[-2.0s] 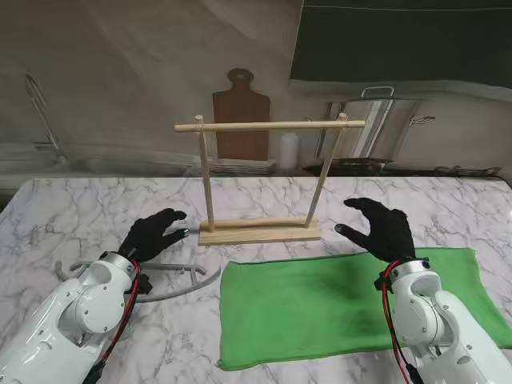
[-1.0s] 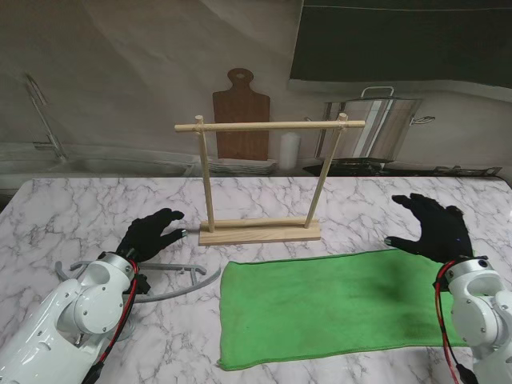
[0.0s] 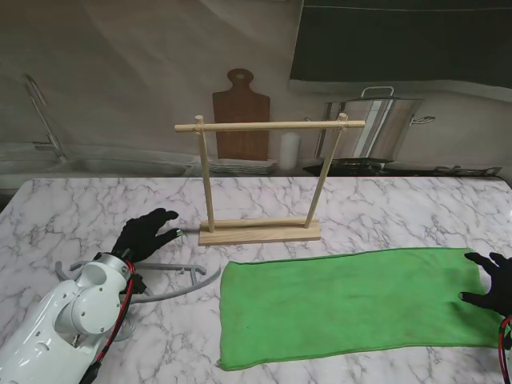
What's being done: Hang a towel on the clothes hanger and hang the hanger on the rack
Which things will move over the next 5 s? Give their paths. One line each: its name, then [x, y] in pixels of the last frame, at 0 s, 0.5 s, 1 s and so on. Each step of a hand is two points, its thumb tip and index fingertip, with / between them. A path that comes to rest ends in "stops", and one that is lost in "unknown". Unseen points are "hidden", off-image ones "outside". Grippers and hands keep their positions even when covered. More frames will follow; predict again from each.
green towel: [352, 306] [352, 305] [351, 305] [347, 305] [345, 306] [334, 306] [315, 308] [291, 310] [282, 310] stops
right hand: [460, 296]/[466, 255] [456, 299]/[458, 265] [453, 290]/[453, 271] [448, 286]/[445, 277] [444, 285]/[442, 274] [424, 269]/[424, 258] [373, 262]/[373, 251] [307, 272]/[307, 262] [261, 279]/[261, 269] [236, 306]/[234, 295] [232, 328]/[226, 306]

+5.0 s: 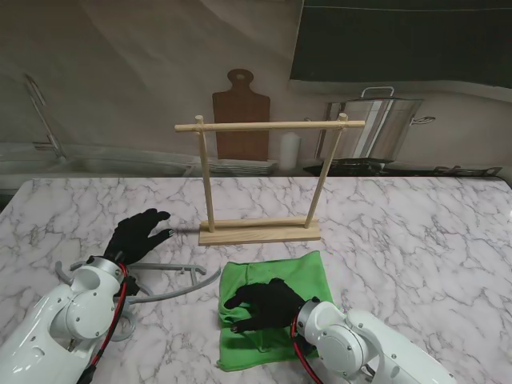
green towel: [279, 310] [278, 310] [278, 310] [278, 311] [278, 311] [278, 311] [279, 310] [279, 307] [284, 306] [313, 279] [358, 225]
right hand: [232, 328]/[226, 306] [233, 321]/[231, 302] [244, 312]/[242, 288] [286, 293]/[274, 250] [323, 306]/[304, 263] [319, 316]/[303, 270] [322, 318]/[305, 281] [321, 302]/[308, 284] [322, 291]/[317, 280] [341, 255]/[340, 244] [366, 204]/[366, 192]

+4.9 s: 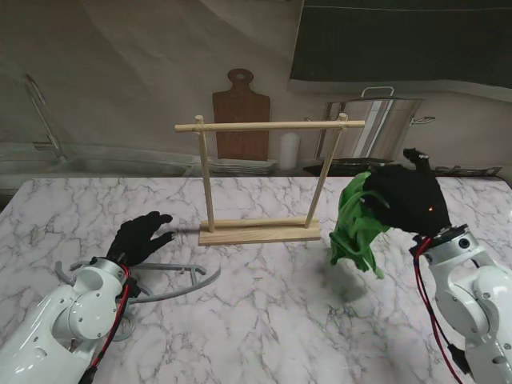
green towel: [359, 222] [352, 242] [357, 247] [360, 249] [361, 251] stops
grey plastic clothes hanger: [134, 288] [134, 288] [134, 288] [134, 288] [134, 288] [134, 288] [134, 288] [133, 288] [133, 280] [135, 273] [143, 269]
left hand: [174, 235]/[171, 218] [177, 237]/[175, 220] [157, 247]/[159, 223] [132, 271]/[132, 239] [117, 290]/[118, 251] [117, 301]/[122, 257] [117, 310]/[126, 262] [116, 312]/[124, 264] [113, 296]/[126, 262] [109, 280]/[124, 265] [116, 270]/[128, 259]
right hand: [365, 201]/[365, 189] [370, 218]/[371, 205] [383, 220]/[385, 207] [391, 223]/[394, 211] [394, 226]/[397, 214] [392, 228]/[395, 216] [390, 229]/[393, 217] [392, 229]/[394, 217] [393, 229]/[395, 217] stops

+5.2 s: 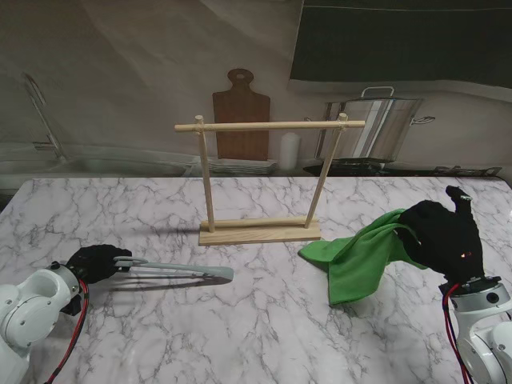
green towel: [362, 254] [365, 256] [363, 262] [366, 275] [353, 257] [343, 250] [349, 238] [348, 239] [346, 244] [344, 254] [349, 263]
grey plastic clothes hanger: [147, 267] [178, 254] [214, 251] [248, 244] [276, 244] [299, 254] [312, 268] [314, 283] [314, 282] [312, 279] [306, 274]
left hand: [120, 267]/[131, 254] [152, 260]/[162, 250] [187, 254]/[199, 254] [222, 246]/[234, 250] [251, 247]/[263, 254] [273, 253]/[285, 260] [284, 265]/[298, 277] [284, 277]/[298, 292] [283, 280]/[298, 295] [281, 279]/[295, 295] [276, 275]/[290, 291]
right hand: [396, 231]/[398, 220] [398, 234]/[401, 222] [394, 241]/[398, 229] [392, 232]/[396, 220] [379, 219]/[382, 206] [366, 204]/[370, 191] [372, 186]/[375, 174] [370, 180]/[373, 168] [373, 192]/[375, 180] [375, 211]/[378, 199] [389, 226]/[393, 215]

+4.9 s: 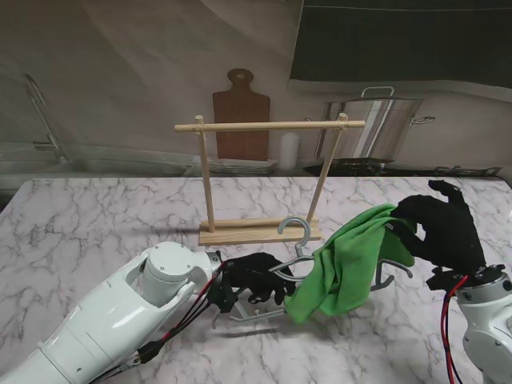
green towel: [350, 263] [349, 264] [341, 267] [330, 276] [324, 279] [323, 275] [327, 283] [329, 289] [328, 290] [332, 286] [342, 268]
grey plastic clothes hanger: [307, 275] [300, 270] [296, 265] [298, 264] [299, 259] [297, 251] [303, 260] [309, 267] [307, 269] [299, 273] [302, 278]
left hand: [277, 276]/[291, 292] [270, 270]/[284, 285] [268, 265]/[282, 280] [271, 264]/[285, 278] [271, 260]/[286, 273] [270, 253]/[284, 266] [275, 261]/[289, 276] [280, 268]/[294, 283] [277, 269]/[291, 284] [270, 271]/[283, 287] [273, 275]/[286, 292]
right hand: [387, 225]/[391, 214] [397, 235]/[401, 224] [383, 252]/[386, 241] [356, 269]/[357, 257] [341, 283]/[342, 272] [343, 288]/[344, 277] [341, 278]/[342, 266] [332, 273]/[333, 261] [333, 272]/[335, 260] [350, 262]/[353, 251] [361, 233]/[365, 221]

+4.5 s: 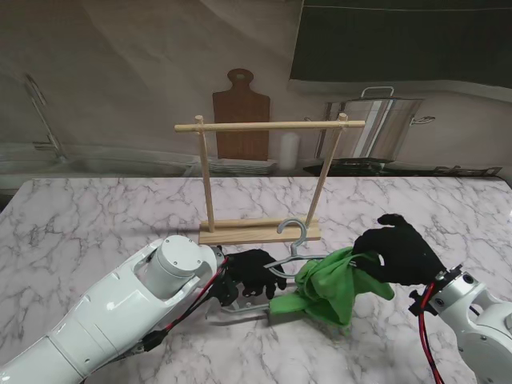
green towel: [332, 286] [342, 268] [352, 249] [356, 243] [360, 249] [362, 248] [361, 248] [354, 263] [347, 274] [343, 279] [341, 281]
grey plastic clothes hanger: [299, 273] [302, 278] [304, 283] [308, 282] [309, 290] [309, 294] [308, 294] [308, 289] [302, 276] [299, 268] [296, 264]
left hand: [270, 271]/[283, 287] [273, 275]/[286, 292] [277, 279]/[289, 296] [280, 279]/[293, 296] [281, 285]/[293, 304] [280, 289]/[292, 308] [280, 290]/[291, 309] [278, 285]/[290, 304] [273, 273]/[286, 289] [271, 266]/[284, 281] [269, 263]/[283, 277]
right hand: [350, 262]/[353, 251] [362, 232]/[365, 220] [373, 202]/[377, 190] [379, 192]/[383, 180] [387, 192]/[391, 181] [387, 191]/[390, 180] [387, 191]/[390, 180] [381, 228]/[384, 217] [377, 256]/[381, 244] [372, 274]/[373, 261] [367, 286]/[367, 274]

